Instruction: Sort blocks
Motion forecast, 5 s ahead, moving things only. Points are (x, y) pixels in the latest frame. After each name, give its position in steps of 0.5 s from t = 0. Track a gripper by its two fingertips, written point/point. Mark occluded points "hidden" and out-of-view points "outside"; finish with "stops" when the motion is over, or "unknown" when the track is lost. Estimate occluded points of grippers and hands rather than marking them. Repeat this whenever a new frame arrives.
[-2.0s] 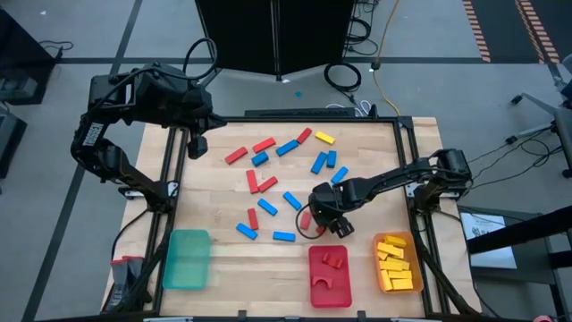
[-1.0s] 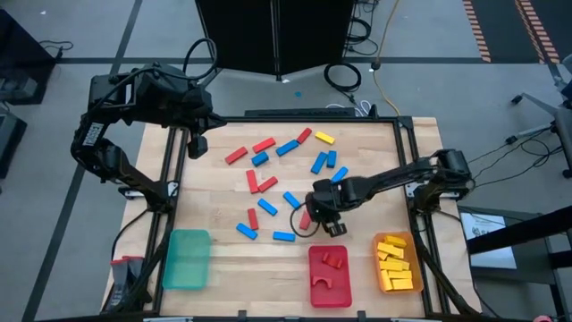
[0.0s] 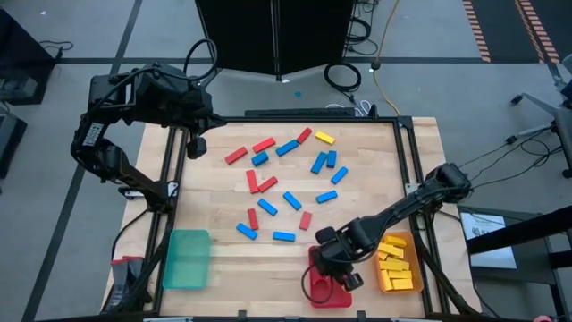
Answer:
blue rectangular block: (340, 175) (340, 175) hidden hidden hidden hidden (329, 171) (302, 135) (316, 118) (322, 121) (324, 127)
robot's left gripper: (225, 123)/(225, 124) (225, 123)/(225, 124) (225, 123)/(225, 125) (225, 123)/(225, 125) (223, 118)/(224, 119) (223, 116)/(223, 117) (223, 116)/(223, 117) (233, 116)/(233, 117) (282, 136)/(282, 137) (311, 137)/(311, 140) (320, 129)/(316, 147)
robot's right gripper: (331, 271)/(329, 266) (330, 273)/(325, 257) (338, 199)/(335, 187) (348, 184)/(344, 174) (338, 178)/(333, 168) (336, 180)/(332, 171) (336, 178)/(335, 175) (297, 138)/(297, 133) (313, 118)/(314, 112) (337, 120)/(337, 114) (324, 131)/(324, 125)

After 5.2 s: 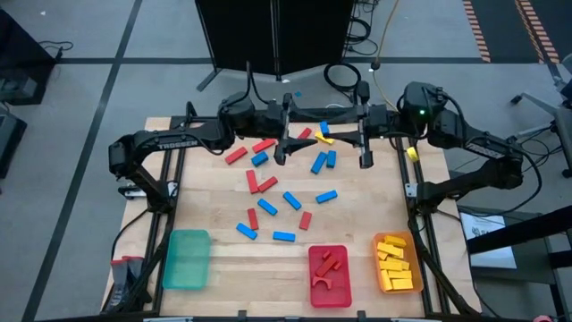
blue rectangular block: (324, 129) (316, 128) (304, 134) (283, 162) (262, 191) (241, 216) (220, 237) (198, 257) (185, 269) stops
robot's left gripper: (320, 120)/(318, 142) (321, 121)/(319, 144) (321, 127)/(320, 136) (321, 127)/(320, 135) (291, 152)/(290, 160) (222, 227)/(222, 235) (187, 244)/(188, 251) (184, 252)/(187, 262) (199, 252)/(206, 262) (241, 216)/(244, 229) (242, 218)/(241, 232)
robot's right gripper: (322, 132)/(322, 125) (309, 134)/(308, 127) (308, 132)/(307, 126) (308, 135)/(307, 122) (351, 132)/(349, 103) (367, 133)/(366, 108) (361, 137)/(360, 115) (359, 141)/(357, 119) (341, 152)/(341, 133) (332, 166)/(330, 148) (341, 167)/(338, 149)

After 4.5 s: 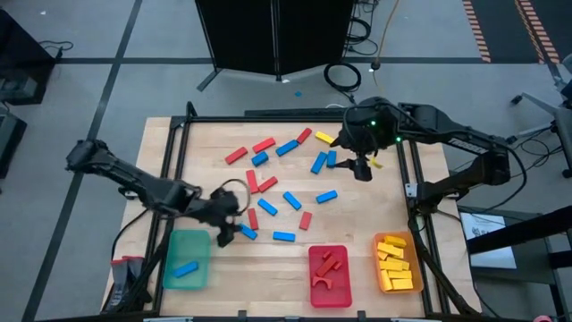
blue rectangular block: (247, 231) (249, 233) (252, 235) (254, 235) (255, 235) hidden (227, 233) (202, 245) (188, 253) (191, 250) hidden
red rectangular block: (253, 218) (254, 219) (254, 219) hidden hidden (257, 207) stops
robot's left gripper: (241, 216)/(244, 229) (242, 218)/(241, 232) (245, 220)/(245, 234) (256, 225)/(251, 239) (260, 227)/(253, 239) (257, 234)/(256, 237) (247, 219)/(248, 223) (197, 252)/(200, 255) (181, 252)/(186, 259) (186, 250)/(197, 263) (194, 248)/(206, 260)

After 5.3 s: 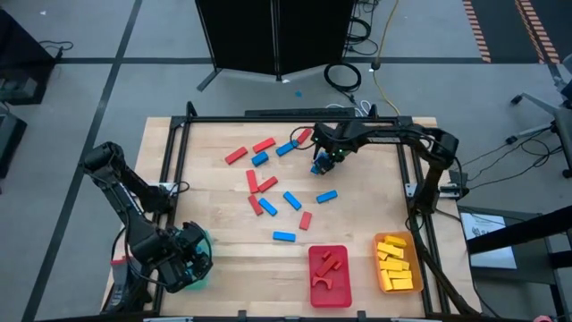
thick blue block: (328, 157) (326, 155) (324, 153) (324, 153) (317, 157) (308, 158) (295, 148) (298, 154) stops
robot's left gripper: (196, 247)/(208, 258) (197, 245)/(208, 257) (197, 236)/(209, 248) (197, 235)/(208, 247) (198, 234)/(209, 247) (220, 210)/(232, 221) (245, 170)/(258, 179) (280, 155)/(286, 173) (291, 147)/(294, 167) (295, 148)/(297, 167) (295, 142)/(296, 161)
robot's right gripper: (324, 164)/(335, 156) (325, 161)/(336, 153) (319, 148)/(331, 143) (320, 156)/(330, 152) (322, 159)/(327, 156) (309, 165)/(312, 161) (293, 158)/(294, 152) (297, 163)/(296, 156) stops

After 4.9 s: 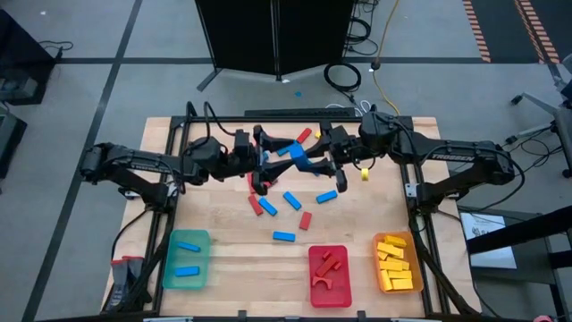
thick blue block: (299, 156) (299, 155) (299, 153) (299, 153) (294, 159) (275, 180) (238, 214) (201, 249) (191, 259) hidden hidden
robot's left gripper: (295, 141)/(296, 160) (300, 148)/(301, 165) (299, 148)/(300, 158) (299, 148)/(300, 158) (299, 148)/(300, 157) (275, 177)/(277, 184) (205, 241)/(209, 248) (179, 260)/(183, 268) (182, 260)/(191, 278) (203, 247)/(213, 264) (203, 247)/(214, 264)
robot's right gripper: (298, 167)/(297, 159) (298, 167)/(297, 159) (298, 166)/(297, 158) (298, 167)/(297, 159) (301, 173)/(297, 156) (332, 170)/(330, 148) (342, 157)/(345, 136) (333, 159)/(338, 138) (325, 161)/(331, 142) (328, 197)/(323, 179) (332, 206)/(326, 191)

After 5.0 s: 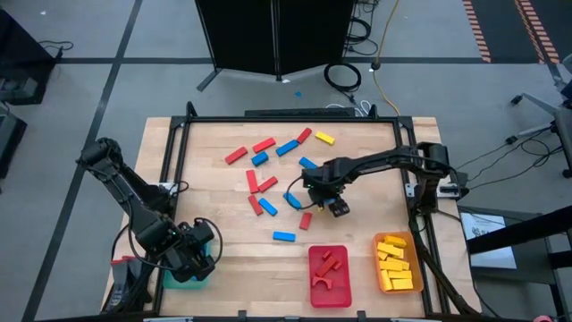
blue rectangular block: (326, 197) hidden hidden (299, 153) (295, 135) (292, 123) (291, 122) (290, 122) (289, 122) (286, 125) (280, 132)
robot's left gripper: (203, 247)/(214, 264) (207, 242)/(218, 258) (230, 203)/(245, 216) (268, 146)/(281, 161) (271, 125)/(285, 139) (275, 117)/(290, 128) (278, 113)/(292, 123) (284, 115)/(295, 123) (288, 115)/(294, 119) (288, 114)/(291, 116) (285, 117)/(288, 119)
robot's right gripper: (332, 206)/(326, 191) (333, 202)/(331, 197) (312, 185)/(311, 180) (298, 153)/(298, 147) (298, 129)/(300, 123) (290, 126)/(292, 120) (290, 125)/(292, 120) (289, 126)/(292, 120) (287, 128)/(289, 122) (287, 127)/(289, 122) (296, 136)/(306, 114)

